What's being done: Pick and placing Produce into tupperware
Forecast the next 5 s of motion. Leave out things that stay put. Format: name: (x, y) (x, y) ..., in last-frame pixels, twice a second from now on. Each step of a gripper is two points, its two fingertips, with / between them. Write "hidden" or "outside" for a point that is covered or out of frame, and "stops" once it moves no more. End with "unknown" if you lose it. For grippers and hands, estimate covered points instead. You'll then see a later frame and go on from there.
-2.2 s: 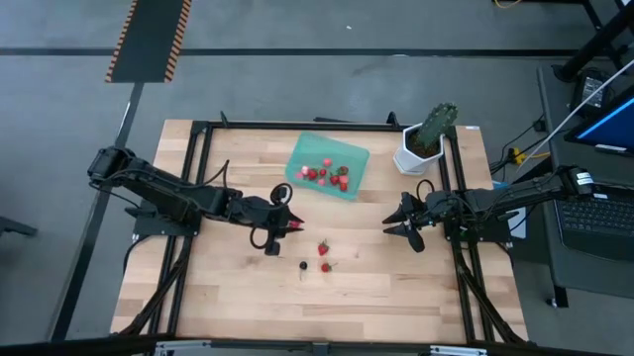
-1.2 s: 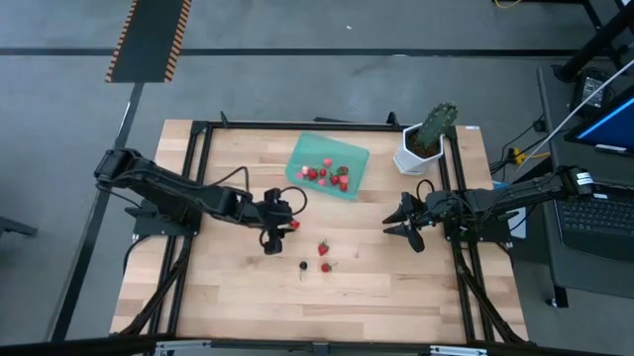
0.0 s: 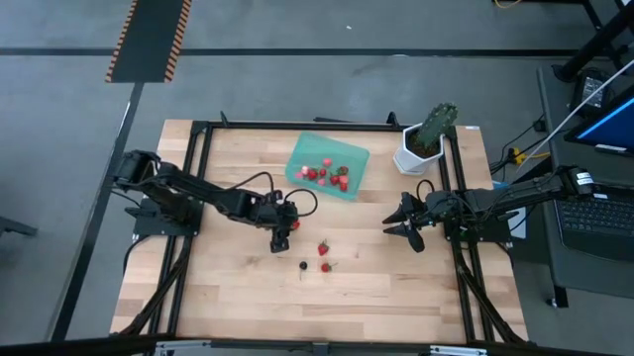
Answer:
robot's left gripper: (291, 220)/(293, 229) (292, 221)/(293, 230) (292, 224)/(294, 233) (289, 225)/(290, 233) (291, 227)/(292, 234) (291, 232)/(291, 233) (291, 233)/(291, 233) (295, 224)/(295, 224) (293, 216)/(293, 216) (286, 215)/(286, 215) (283, 219)/(283, 219)

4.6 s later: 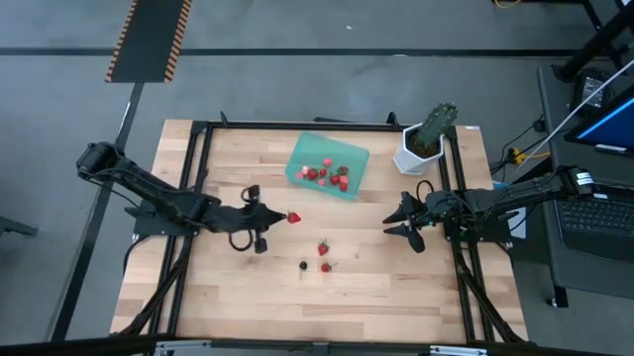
red strawberry: (293, 218) (291, 216) (289, 214) (286, 212) (292, 200) (300, 186) (317, 161) (322, 151) (319, 151) stops
robot's left gripper: (287, 217)/(287, 217) (283, 219)/(283, 219) (279, 199)/(279, 199) (283, 213)/(283, 213) (287, 211)/(287, 211) (299, 188)/(299, 188) (321, 167)/(321, 167) (312, 151)/(312, 151) (309, 153)/(309, 153) stops

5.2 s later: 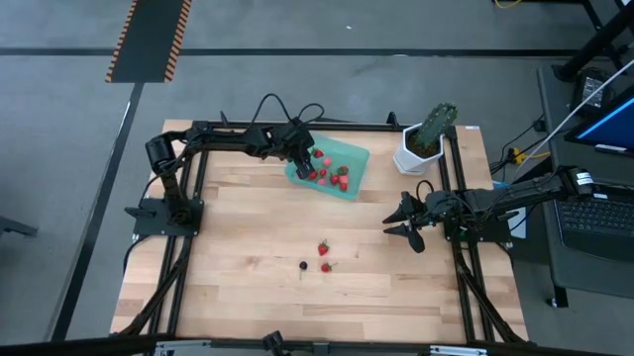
robot's left gripper: (309, 156)/(309, 156) (309, 156)/(311, 160) (318, 177)/(318, 178) (312, 204)/(312, 205) (295, 231)/(295, 232) (285, 239)/(285, 239) (287, 230)/(287, 232) (287, 223)/(287, 234) (295, 230)/(295, 242) (300, 244)/(301, 255) (301, 257)/(303, 267)

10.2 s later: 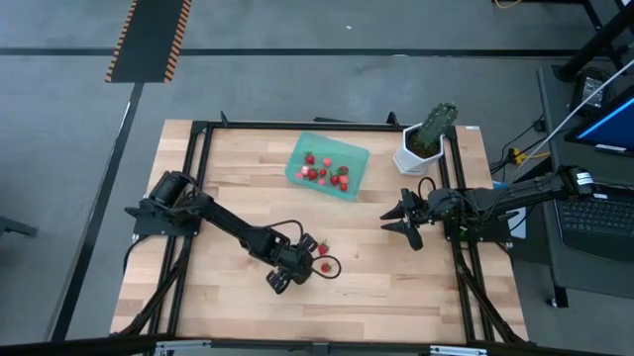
dark cherry: hidden hidden hidden hidden hidden hidden (287, 240) (289, 228) (290, 209) (292, 191) (308, 175)
robot's left gripper: (307, 263)/(300, 270) (305, 263)/(300, 270) (304, 263)/(301, 269) (300, 259)/(297, 265) (296, 254)/(293, 260) (290, 244)/(287, 250) (294, 239)/(292, 246) (292, 230)/(291, 237) (294, 205)/(295, 212) (294, 189)/(296, 196) (313, 171)/(315, 177)

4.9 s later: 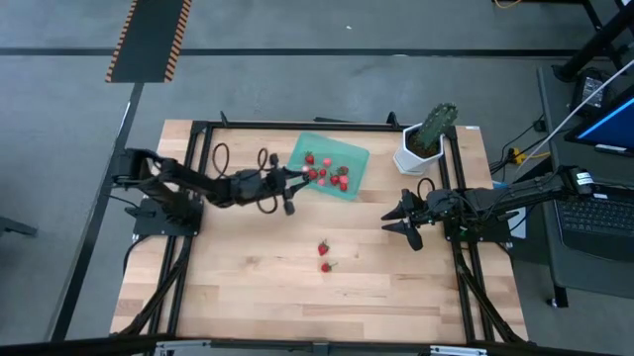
red strawberry: (309, 158) hidden hidden hidden hidden hidden hidden (302, 175) stops
dark cherry: (305, 177) (321, 167) hidden hidden hidden hidden hidden (310, 181) stops
green tupperware container: (327, 166) (327, 166) (327, 166) (327, 166) (327, 166) (327, 166) (326, 170) (325, 184) stops
robot's left gripper: (308, 175)/(310, 181) (329, 162)/(331, 168) (325, 159)/(327, 164) (321, 155)/(322, 160) (322, 150)/(324, 160) (322, 150)/(326, 161) (326, 193)/(326, 204) (315, 195)/(315, 209) (299, 210)/(299, 225) (290, 215)/(290, 231) (285, 224)/(283, 239)
robot's right gripper: (382, 228)/(382, 220) (383, 229)/(383, 221) (384, 229)/(383, 221) (384, 229)/(383, 221) (384, 229)/(383, 221) (384, 229)/(383, 221) (383, 229)/(383, 221) (382, 228)/(381, 220) (372, 230)/(371, 222) (345, 244)/(345, 234) (331, 257)/(327, 247)

